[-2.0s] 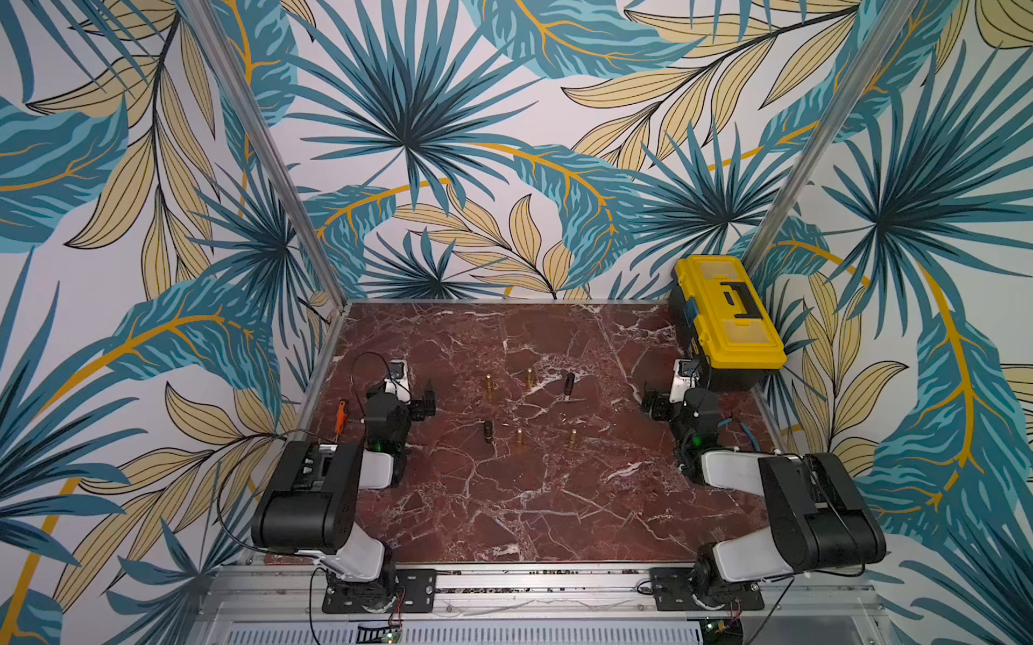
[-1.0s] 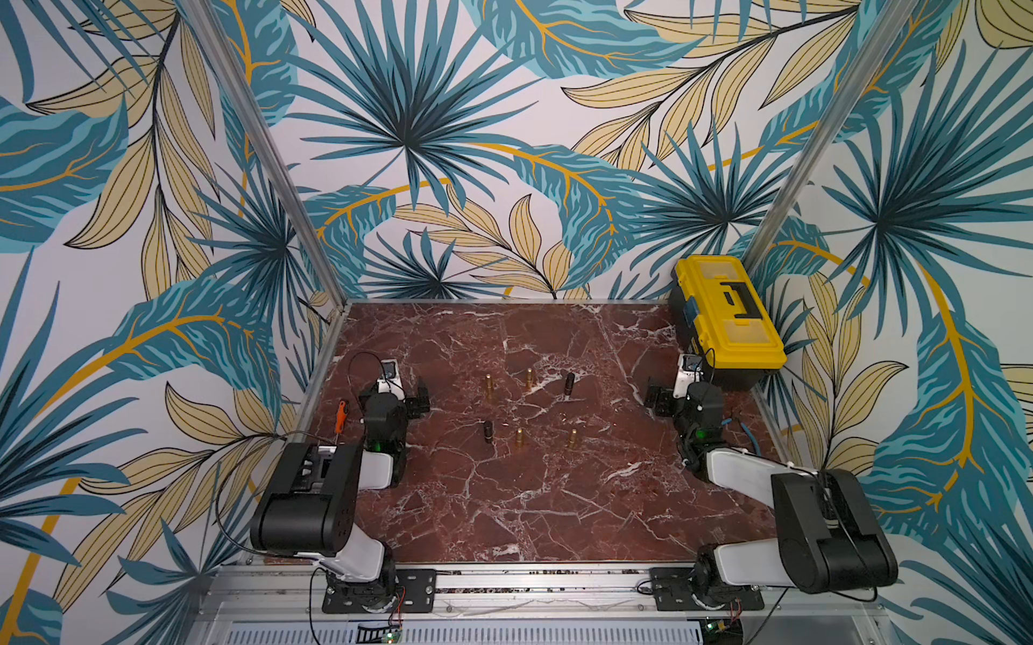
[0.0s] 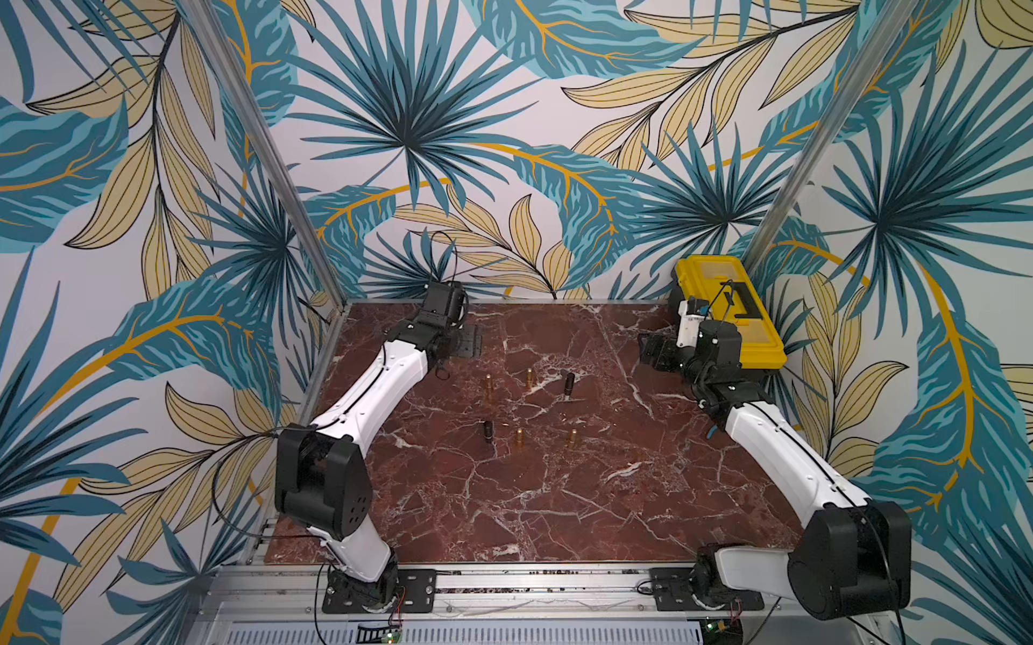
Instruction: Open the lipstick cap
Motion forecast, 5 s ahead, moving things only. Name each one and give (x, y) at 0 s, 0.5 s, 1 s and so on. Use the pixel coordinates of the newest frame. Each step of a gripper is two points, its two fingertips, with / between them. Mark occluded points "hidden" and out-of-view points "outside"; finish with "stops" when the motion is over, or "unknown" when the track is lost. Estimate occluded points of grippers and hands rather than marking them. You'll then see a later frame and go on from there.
gold lipstick cap: (489, 381) (489, 381) (489, 381) (489, 381) (489, 381) (488, 379) (504, 370) stops
gold lipstick body: (489, 387) (489, 387) (489, 387) (489, 387) (489, 387) (488, 386) (509, 375) stops
left gripper: (457, 355)/(478, 355) (467, 367)/(487, 368) (477, 380)/(497, 381) (481, 384)/(497, 385) (484, 384)/(494, 384) (483, 381)/(493, 381) (502, 370)/(507, 366) stops
right gripper: (641, 337)/(641, 356) (632, 342)/(633, 361) (623, 347)/(626, 367) (619, 349)/(623, 368) (614, 351)/(619, 370) (591, 353)/(600, 372) (548, 372)/(559, 387) (530, 385)/(540, 395) (520, 386)/(528, 392) (517, 384)/(524, 382) (516, 384)/(522, 379)

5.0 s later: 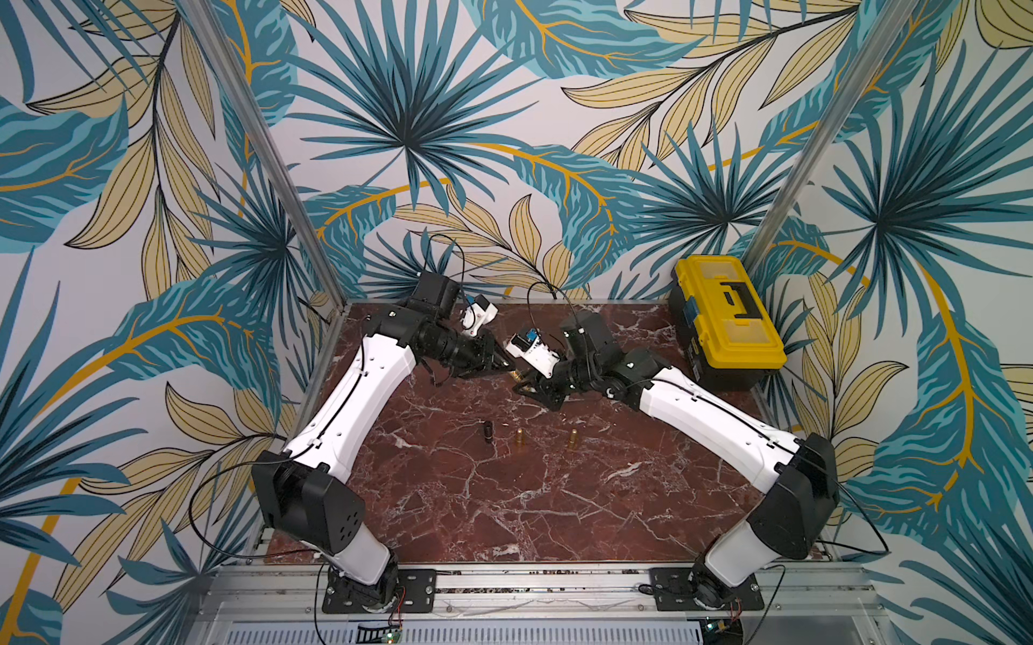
gold lipstick cap: (510, 369) (484, 344) hidden hidden hidden hidden (450, 390) stops
left gripper: (507, 369)/(512, 364) (481, 344)/(486, 339) (461, 361)/(469, 360) (452, 379)/(461, 379) (448, 389)/(456, 389) (451, 384)/(459, 380) (479, 374)/(483, 361) (507, 385)/(511, 374) (507, 381)/(512, 373) (502, 375)/(507, 370) (495, 369)/(500, 364)

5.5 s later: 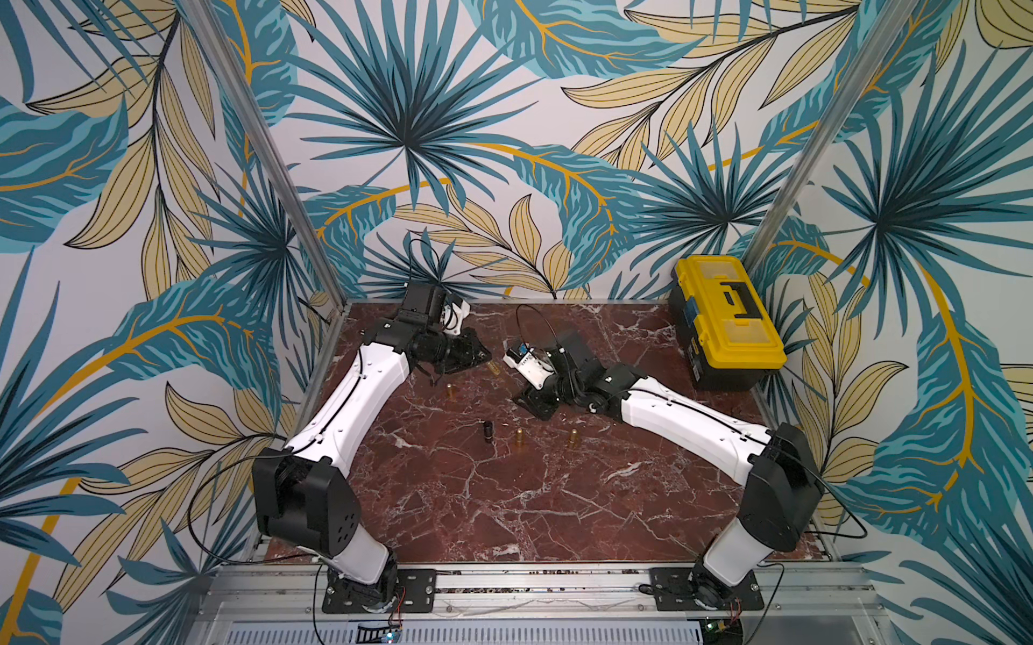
gold lipstick body: (492, 368) hidden hidden hidden hidden (481, 387) stops
left gripper: (487, 363)/(492, 358) (484, 377)/(492, 377) (478, 389)/(486, 389) (478, 392)/(486, 392) (476, 393)/(489, 393) (473, 387)/(492, 389) (516, 363)/(535, 363) (522, 365)/(543, 365) (520, 374)/(541, 374) stops
right gripper: (513, 397)/(525, 392) (534, 389)/(546, 385) (541, 387)/(552, 382) (541, 387)/(552, 382) (539, 387)/(550, 382) (539, 387)/(550, 382) (571, 370)/(581, 375) (580, 367)/(590, 376) stops

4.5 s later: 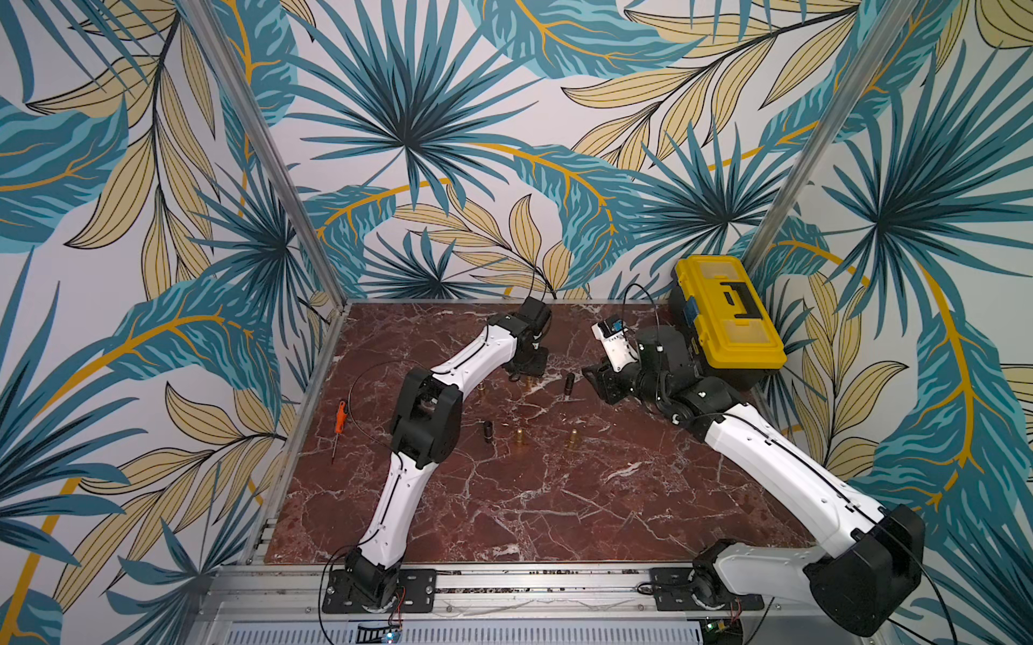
gold lipstick cap: (529, 374) (529, 374) (530, 372) (535, 362) (536, 364) (536, 364) (536, 364) (516, 339) hidden hidden hidden
gold lipstick body: (529, 381) (529, 381) (531, 378) (538, 370) (541, 371) (541, 371) (541, 371) (549, 374) (570, 360) (579, 360) (579, 360)
left gripper: (521, 377)/(539, 377) (525, 377)/(534, 377) (526, 374)/(535, 373) (530, 362)/(537, 358) (531, 363)/(538, 358) (532, 364)/(539, 359) (533, 364)/(539, 360) (513, 337)/(520, 332) (523, 352)/(531, 350) (513, 374)/(521, 374) (508, 381)/(518, 381)
right gripper: (583, 369)/(592, 377) (583, 369)/(592, 377) (579, 371)/(589, 379) (565, 377)/(576, 382) (543, 382)/(554, 377) (540, 382)/(549, 376) (541, 381)/(547, 376) (549, 384)/(555, 379) (570, 371)/(578, 366) (579, 371)/(587, 366) (579, 371)/(587, 366)

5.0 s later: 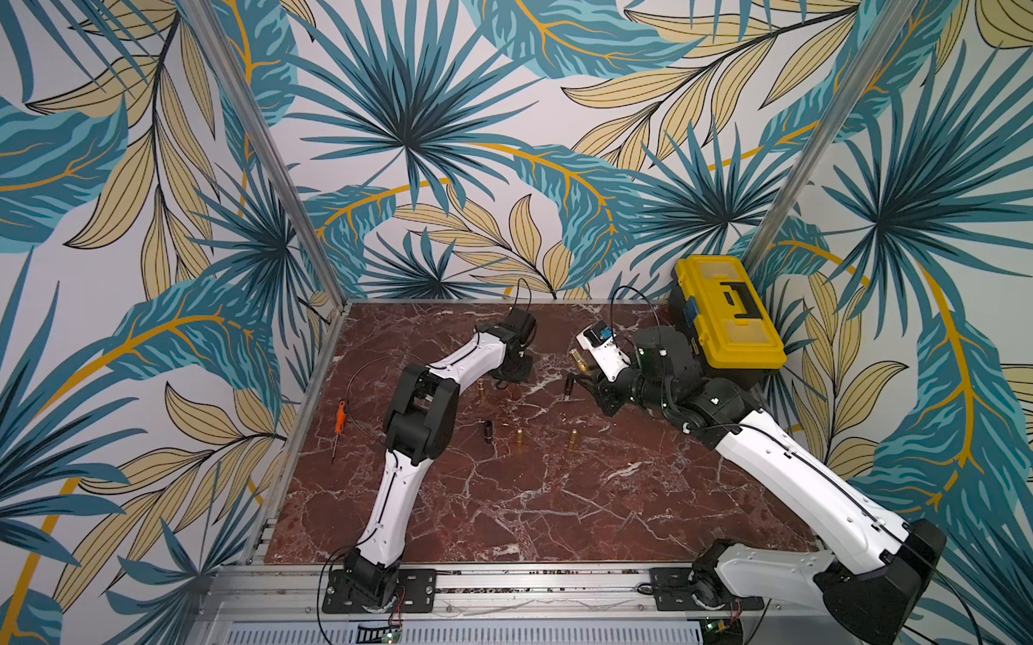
gold lipstick body: (579, 360) (579, 360) (573, 363) (558, 368) (551, 370) (545, 371) (542, 371) (542, 371) (534, 353) (528, 343) hidden
left gripper: (508, 381)/(518, 381) (507, 384)/(518, 384) (513, 360)/(529, 357) (531, 354)/(537, 342) (542, 367)/(546, 356) (541, 372)/(547, 363) (537, 369)/(544, 364) (537, 368)/(544, 363) (529, 349)/(535, 344) (527, 350)/(535, 347) (535, 376)/(545, 376)
right gripper: (579, 371)/(587, 366) (579, 371)/(587, 366) (573, 375)/(581, 370) (557, 379)/(565, 374) (549, 379)/(557, 374) (545, 381)/(551, 376) (542, 381)/(549, 376) (540, 383)/(550, 376) (546, 383)/(557, 377) (562, 380)/(573, 375) (572, 383)/(583, 379)

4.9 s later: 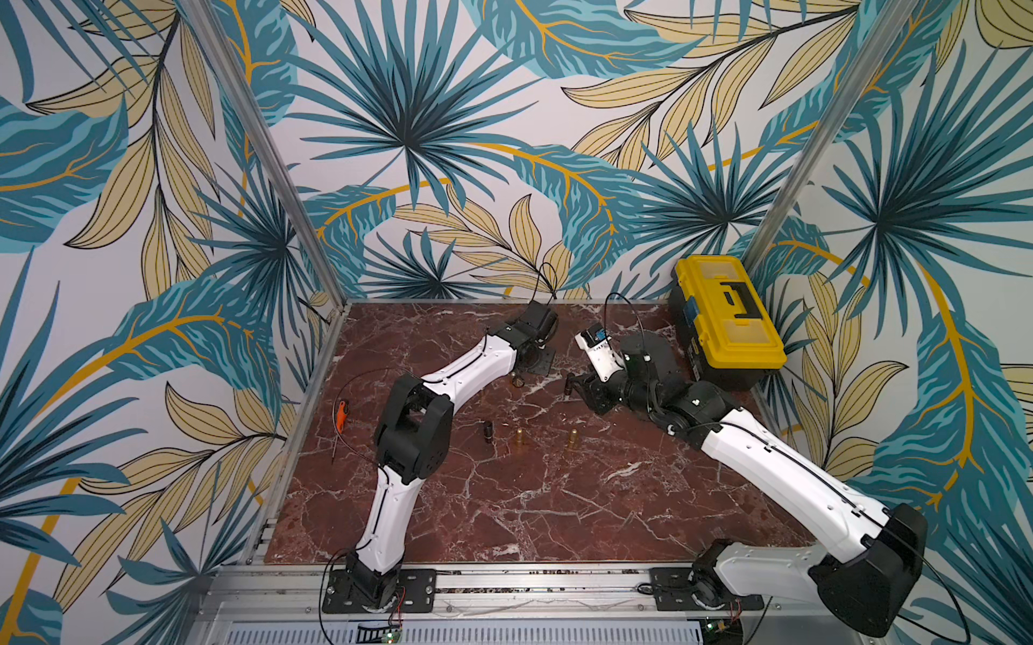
black lipstick cap: (570, 381) (570, 381) (570, 381) (570, 381) (570, 381) (570, 381) (570, 381) (570, 381) (570, 381) (569, 378) (554, 343)
left gripper: (536, 374)/(546, 374) (531, 385)/(541, 385) (529, 389)/(541, 389) (527, 381)/(546, 381) (550, 369)/(568, 371) (560, 384)/(579, 389) (560, 389)/(578, 393) (565, 390)/(576, 393) (565, 390)/(576, 393) (564, 387)/(575, 390) (550, 347)/(556, 342)
right gripper: (571, 382)/(583, 379) (573, 385)/(584, 382) (573, 385)/(584, 382) (573, 385)/(584, 382) (583, 384)/(594, 382) (605, 381)/(617, 385) stops

